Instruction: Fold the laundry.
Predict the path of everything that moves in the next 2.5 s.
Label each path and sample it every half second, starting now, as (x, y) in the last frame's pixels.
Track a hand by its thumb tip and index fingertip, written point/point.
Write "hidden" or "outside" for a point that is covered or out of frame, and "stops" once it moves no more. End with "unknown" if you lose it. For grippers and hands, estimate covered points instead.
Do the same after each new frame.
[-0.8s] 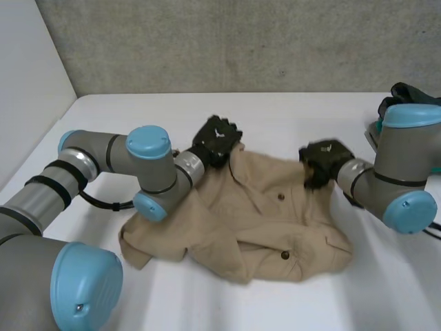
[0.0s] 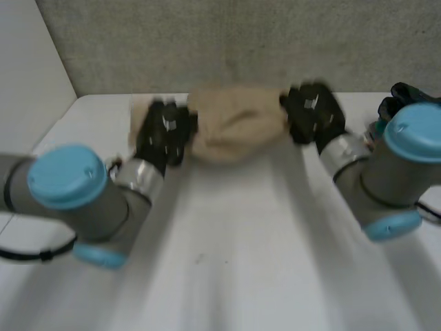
khaki shorts: (224, 116) (224, 142) (224, 167) (222, 177) (231, 226) (231, 213)
left black-gloved robot hand: (187, 135)/(196, 123) (176, 169)/(184, 156) (165, 202)/(172, 190) (153, 212)/(161, 197) (146, 284)/(175, 237) (168, 170)/(186, 137)
right black-gloved robot hand: (291, 124)/(283, 102) (295, 159)/(285, 138) (299, 194)/(288, 174) (305, 201)/(292, 183) (314, 269)/(302, 256) (310, 255)/(298, 241)

